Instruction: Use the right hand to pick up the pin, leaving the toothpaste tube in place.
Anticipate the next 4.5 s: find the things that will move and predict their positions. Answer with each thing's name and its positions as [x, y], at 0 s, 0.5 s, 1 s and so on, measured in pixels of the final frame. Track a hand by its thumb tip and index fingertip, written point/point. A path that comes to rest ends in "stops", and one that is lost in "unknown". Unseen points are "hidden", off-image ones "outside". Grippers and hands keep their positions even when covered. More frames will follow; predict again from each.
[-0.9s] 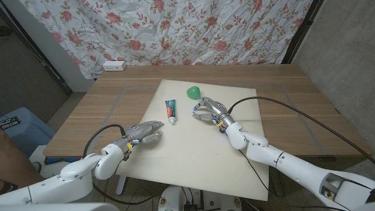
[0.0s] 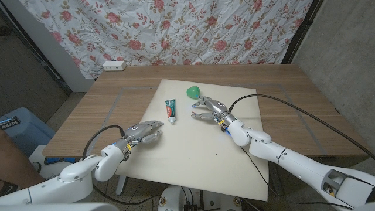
left robot hand: [162, 132]/[163, 124] [161, 132]/[163, 124] [158, 130]/[161, 121] [156, 125]/[159, 116] [155, 118]/[156, 111] [151, 113]/[152, 106] [146, 108]/[146, 102] [143, 103]/[143, 97] [141, 97]/[142, 91] [140, 94]/[142, 88]
right robot hand: [191, 115]/[192, 106] [190, 115]/[192, 105] [189, 115]/[190, 105] [188, 114]/[190, 104] [188, 111]/[191, 101] [191, 108]/[193, 98] [194, 105]/[197, 95] [198, 100]/[202, 91] [203, 95]/[207, 87] [206, 92]/[211, 84]

